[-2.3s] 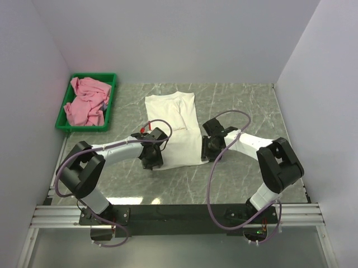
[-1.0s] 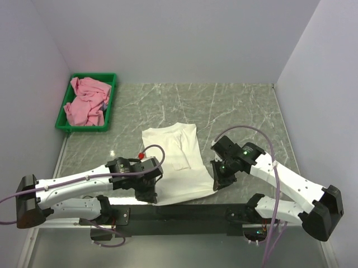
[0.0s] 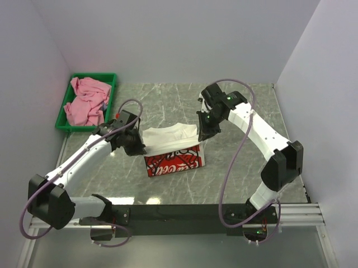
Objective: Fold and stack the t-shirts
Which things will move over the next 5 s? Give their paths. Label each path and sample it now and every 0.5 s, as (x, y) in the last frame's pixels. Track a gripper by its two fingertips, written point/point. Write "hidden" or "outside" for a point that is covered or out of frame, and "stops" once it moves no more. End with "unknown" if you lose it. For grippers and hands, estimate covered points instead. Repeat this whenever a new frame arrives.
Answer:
white t-shirt with red Coca-Cola print: (173, 150) (172, 148) (170, 145) (170, 143) (172, 142) (172, 142) (172, 142) (172, 142) (172, 142) (171, 141) (170, 139)
robot's left gripper: (145, 153)/(145, 153) (143, 148)/(143, 148) (144, 144)/(144, 144) (146, 134)/(146, 134) (150, 130)/(150, 130) (148, 133)/(152, 131) (145, 125)/(158, 121) (150, 150)/(159, 147) (156, 126)/(161, 123) (158, 122)/(162, 120) (150, 119)/(161, 113)
robot's right gripper: (201, 141)/(201, 141) (196, 134)/(196, 134) (194, 131)/(194, 131) (197, 136)/(197, 136) (201, 135)/(201, 135) (200, 136)/(203, 137) (188, 133)/(192, 134) (187, 131)/(190, 131) (190, 123)/(192, 124) (195, 128)/(196, 130) (190, 127)/(191, 128)

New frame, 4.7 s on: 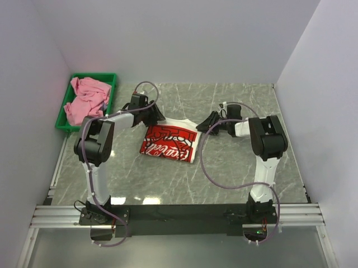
white t-shirt with red Coca-Cola print: (171, 140) (169, 139) (172, 139) (174, 140) (174, 140) (175, 140) (175, 140) (175, 140) (178, 139) (199, 132) (224, 122)
robot's left gripper: (157, 122)/(165, 118) (147, 133)/(156, 128) (147, 149)/(152, 145) (153, 140)/(157, 135) (154, 126)/(157, 123) (147, 126)/(151, 120) (116, 108)/(131, 100) (104, 133)/(121, 124) stops
robot's right gripper: (196, 127)/(198, 129) (176, 144)/(177, 145) (186, 153)/(187, 155) (192, 130)/(194, 131) (189, 120)/(190, 122) (196, 121)/(197, 123) (205, 124)/(212, 126) (199, 140)/(206, 141) (196, 140)/(197, 140) (222, 127)/(222, 127) (246, 121)/(256, 127)

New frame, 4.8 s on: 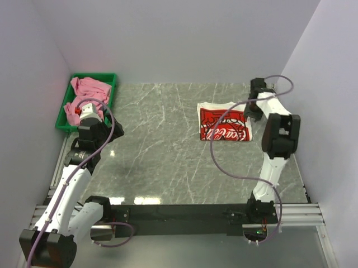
white t-shirt with red Coca-Cola print: (224, 122) (224, 122) (224, 122) (224, 122) (230, 113) (245, 100) (250, 96) stops
robot's left gripper: (103, 133)/(121, 125) (103, 133)/(120, 125) (102, 133)/(120, 125) (102, 133)/(120, 125) (102, 134)/(120, 126) (103, 136)/(121, 128) (104, 137)/(121, 129) (101, 133)/(119, 125) (79, 127)/(98, 116) (62, 156)/(79, 142) (64, 158)/(79, 144)
robot's right gripper: (247, 119)/(254, 121) (231, 131)/(236, 142) (222, 128)/(223, 139) (221, 133)/(221, 140) (225, 127)/(225, 128) (244, 112)/(244, 113) (249, 105)/(249, 111) (248, 109)/(251, 121) (273, 112)/(285, 124) (267, 135)/(284, 144) (267, 134)/(285, 142)

